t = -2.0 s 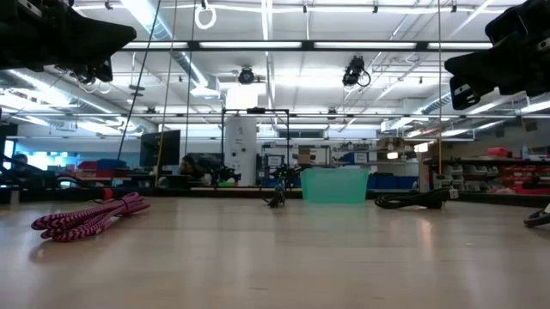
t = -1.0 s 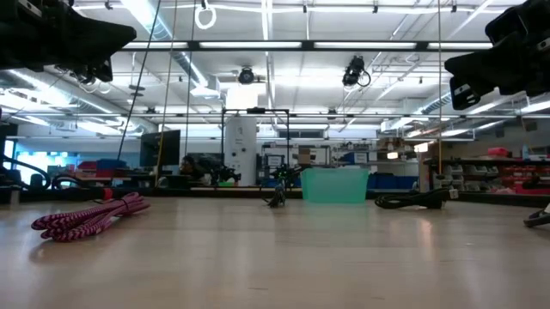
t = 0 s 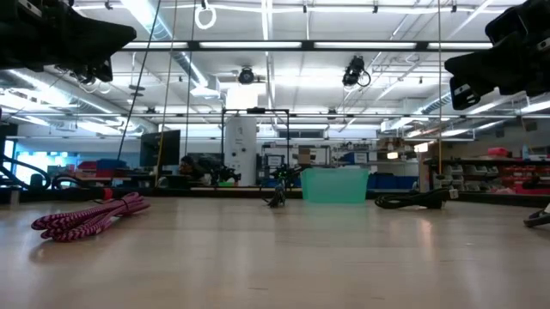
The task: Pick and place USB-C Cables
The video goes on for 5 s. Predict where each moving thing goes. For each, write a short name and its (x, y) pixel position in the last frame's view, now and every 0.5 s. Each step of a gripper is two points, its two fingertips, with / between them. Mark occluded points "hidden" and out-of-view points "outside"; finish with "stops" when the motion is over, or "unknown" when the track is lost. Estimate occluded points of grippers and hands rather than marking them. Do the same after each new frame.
robot's left gripper: (134, 33)/(133, 31) (134, 33)/(133, 31) (134, 33)/(133, 30) (139, 57)/(137, 54) (143, 75)/(141, 66) (137, 69)/(138, 52) (143, 79)/(148, 66) (141, 96)/(151, 90) (142, 114)/(153, 109) (176, 73)/(179, 58) (161, 69)/(156, 49)
robot's right gripper: (447, 66)/(446, 67) (446, 65)/(445, 66) (451, 6)/(450, 7) outside outside outside outside outside/(434, 4) (429, 3)/(416, 23) (392, 74)/(390, 82) (422, 169)/(417, 165)

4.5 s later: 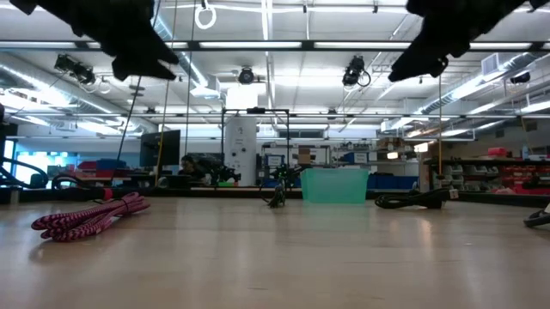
black cable bundle with white tag: (416, 199) (415, 199) (413, 199) (402, 188) (350, 131) (329, 143) (334, 184) (336, 192) stops
robot's left gripper: (176, 73)/(179, 58) (161, 69)/(156, 49) (159, 68)/(153, 46) (159, 68)/(153, 47) (160, 69)/(155, 48) (161, 68)/(155, 47) (161, 67)/(155, 47) (160, 69)/(155, 48) (160, 68)/(156, 46) (161, 68)/(155, 47) (158, 72)/(153, 50)
robot's right gripper: (392, 74)/(390, 82) (422, 169)/(417, 165) (427, 201)/(421, 195) (415, 203)/(414, 201) (353, 136)/(353, 136) (325, 147)/(326, 147) (330, 165)/(336, 166) (328, 133)/(335, 135) (364, 92)/(363, 103) (530, 64)/(478, 86) outside

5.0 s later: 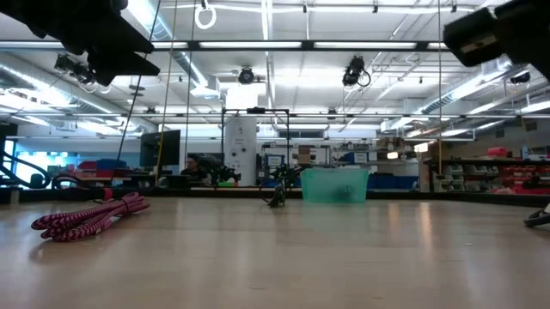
black cable bundle with red strap: (541, 217) (541, 215) (541, 213) (479, 157) (330, 115) (313, 135) (318, 160) (323, 171) (329, 183) (332, 190) (332, 190)
robot's left gripper: (158, 72)/(153, 50) (152, 81)/(147, 59) stops
robot's right gripper: outside outside outside (457, 144)/(446, 141) (325, 124)/(325, 123) (315, 134)/(317, 134) (316, 160)/(319, 161) (320, 162)/(330, 162) (311, 156)/(319, 155) (275, 134)/(265, 126) (277, 164)/(264, 154)

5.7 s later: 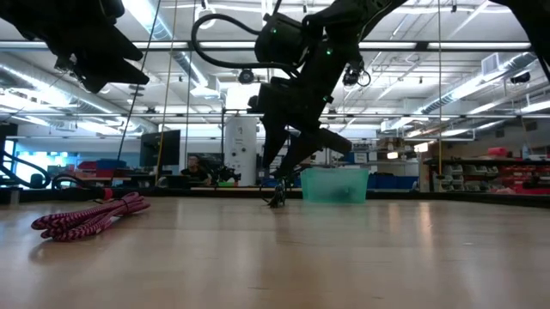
thin black cable bundle: (277, 197) (277, 197) (277, 197) (275, 196) (276, 169) (305, 137) (329, 155) (334, 179) (334, 185) stops
robot's left gripper: (148, 80)/(142, 57) (149, 78)/(143, 56) (149, 79)/(144, 57) (149, 79)/(144, 57) (149, 79)/(144, 57) (149, 79)/(144, 57) (150, 78)/(144, 57) (150, 78)/(145, 57) (150, 78)/(145, 57) (131, 82)/(109, 64) (104, 142)/(115, 143)
robot's right gripper: (279, 176)/(265, 167) (295, 183)/(280, 175) (289, 189)/(274, 180) (274, 205)/(262, 195) (262, 180)/(262, 179) (298, 131)/(298, 131) (317, 153)/(318, 153) (317, 159)/(325, 158) (297, 149)/(303, 155) (287, 118)/(283, 131) (241, 36)/(226, 55)

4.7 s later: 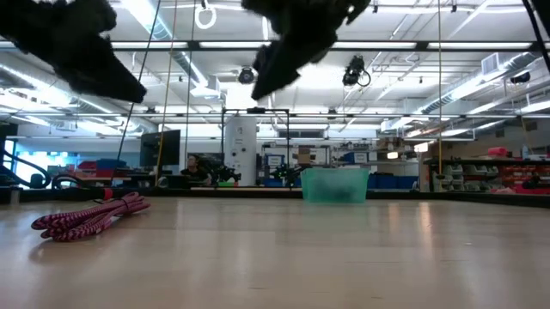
black cable bundle with red strap: (100, 191) (100, 191) (100, 191) (100, 191) (107, 191) (137, 191) (202, 148) (218, 130) (225, 106) (229, 100) (258, 123)
robot's left gripper: (141, 101)/(145, 93) (98, 149)/(113, 149) (88, 165)/(102, 168) (71, 183)/(87, 188) (69, 197)/(73, 199) (109, 199)/(112, 200) (180, 158)/(182, 156) (185, 142)/(187, 140) (197, 119)/(198, 114) (197, 120)/(197, 114) (198, 79)/(197, 69)
robot's right gripper: (268, 81)/(255, 97) outside/(206, 23) outside outside outside/(247, 11) outside (296, 109)/(287, 104) (260, 104)/(249, 92) (257, 113)/(246, 91) (258, 103)/(257, 102) (278, 119)/(278, 118)

